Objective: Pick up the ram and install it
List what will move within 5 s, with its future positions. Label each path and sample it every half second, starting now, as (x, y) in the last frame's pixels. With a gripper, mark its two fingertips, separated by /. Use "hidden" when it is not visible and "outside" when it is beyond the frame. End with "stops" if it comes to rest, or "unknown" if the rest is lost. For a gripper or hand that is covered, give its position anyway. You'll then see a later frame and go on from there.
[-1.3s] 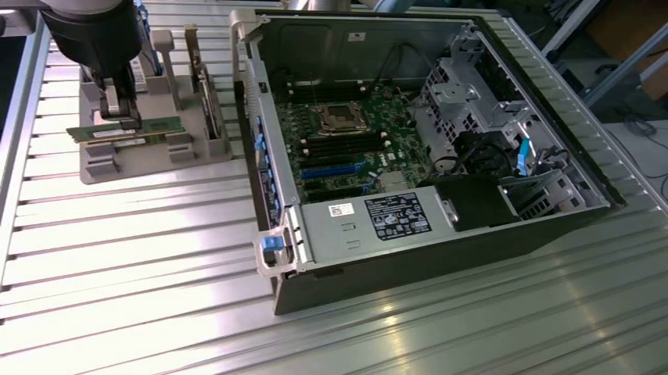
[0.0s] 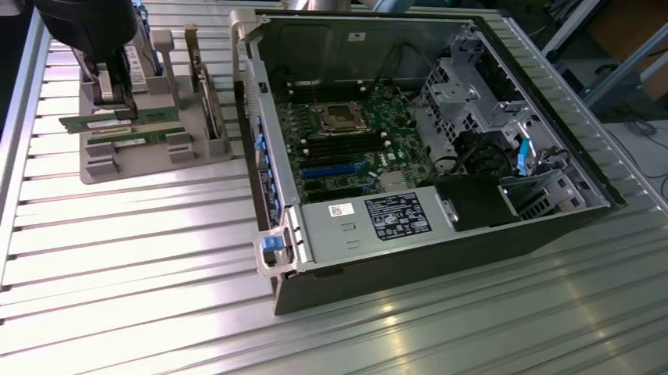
green RAM stick: (119, 120) (117, 115) (114, 110) (112, 106) (109, 101) (106, 95) (103, 88) (99, 81) (96, 74) (89, 63) (84, 52)
black robot gripper: (124, 119)/(123, 114) (122, 114)/(121, 109) (120, 109)/(119, 104) (118, 104)/(117, 99) (117, 99)/(116, 95) (114, 93)/(113, 89) (111, 86)/(110, 82) (108, 79)/(107, 75) (105, 72)/(104, 68) (99, 60)/(99, 57) (94, 49)/(95, 46)

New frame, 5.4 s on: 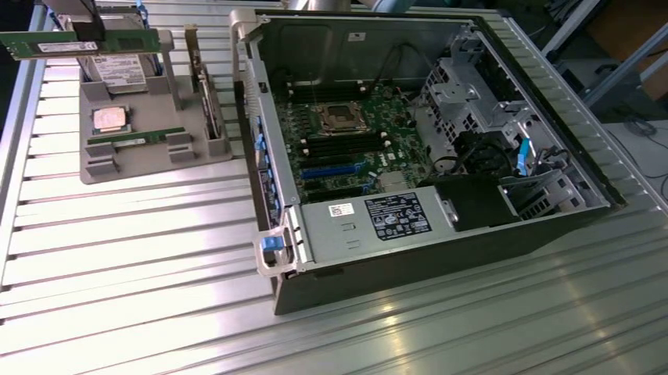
green RAM stick: (79, 44) (85, 41) (97, 39) (118, 39) (139, 39) (156, 39) (168, 39) (181, 39) (195, 38) (206, 37) (213, 39)
black robot gripper: (90, 41)/(91, 37) (95, 37)/(96, 35) (107, 36)/(107, 33) (128, 36)/(128, 33) (149, 36)/(149, 33) (167, 36)/(167, 33) (178, 36)/(178, 33) (191, 36)/(191, 33) (206, 36)/(206, 33) (216, 36)/(216, 33) (224, 36)/(224, 33)

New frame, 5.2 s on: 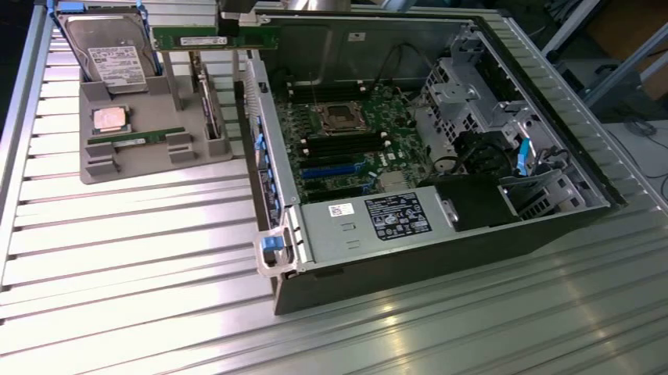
green RAM stick: (216, 39) (226, 39) (238, 39) (250, 39) (261, 39) (273, 39) (284, 39) (292, 39) (301, 40) (309, 40) (317, 40)
black robot gripper: (228, 36)/(228, 33) (238, 36)/(238, 33) (249, 36)/(249, 33) (261, 36)/(260, 33) (273, 37)/(272, 34) (284, 37)/(283, 34) (295, 37)/(294, 34) (305, 37)/(304, 34) (314, 38)/(313, 34) (322, 38)/(321, 35) (330, 38)/(329, 35)

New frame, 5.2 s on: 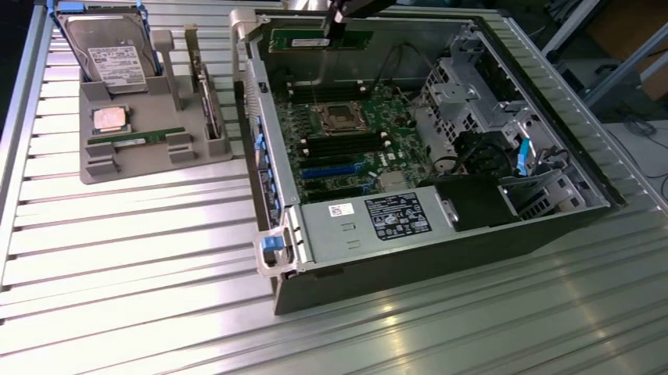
green RAM stick: (320, 41) (329, 41) (338, 41) (347, 42) (357, 43) (364, 45) (368, 45) (373, 46) (380, 46) (387, 46) (393, 47)
black robot gripper: (333, 39)/(332, 35) (342, 39)/(340, 36) (350, 39)/(348, 36) (359, 40)/(357, 37) (369, 41)/(367, 38) (376, 42)/(374, 39) (379, 43)/(377, 40) (384, 43)/(382, 40) (391, 43)/(389, 40) (398, 43)/(396, 40) (405, 43)/(403, 40)

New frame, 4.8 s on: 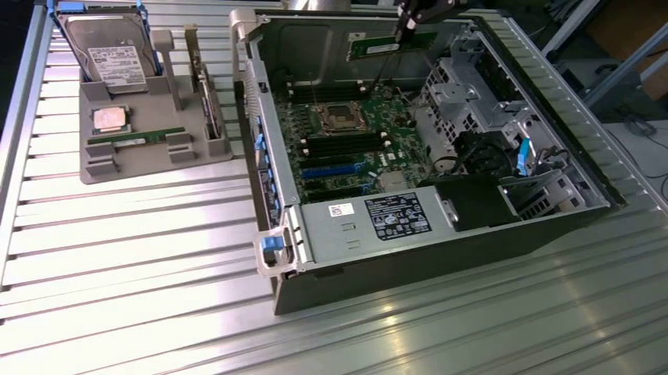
green RAM stick: (391, 47) (397, 47) (402, 47) (406, 47) (411, 47) (414, 47) (414, 48) (408, 49) (401, 50) (398, 52) (397, 54)
black robot gripper: (403, 43)/(401, 40) (408, 43)/(406, 40) (413, 43)/(411, 40) (418, 43)/(416, 40) (422, 43)/(420, 40) (426, 44)/(424, 41) (426, 44)/(424, 41) (420, 45)/(417, 42) (413, 47)/(411, 44) (410, 49)/(408, 46) (408, 51)/(406, 48)

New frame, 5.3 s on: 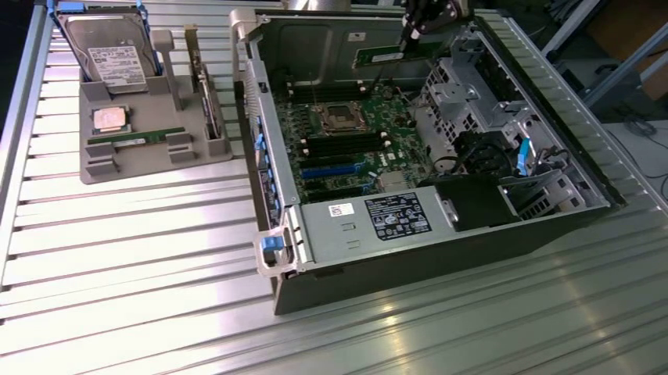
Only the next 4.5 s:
green RAM stick: (397, 55) (395, 58) (394, 60) (394, 62) (394, 64) (392, 65) (392, 67) stops
black robot gripper: (407, 52)/(405, 49) (406, 55)/(404, 52) (405, 57)/(402, 54) (404, 59)/(402, 56) (404, 60)/(402, 57) (403, 62)/(401, 59) (402, 64)/(400, 61) stops

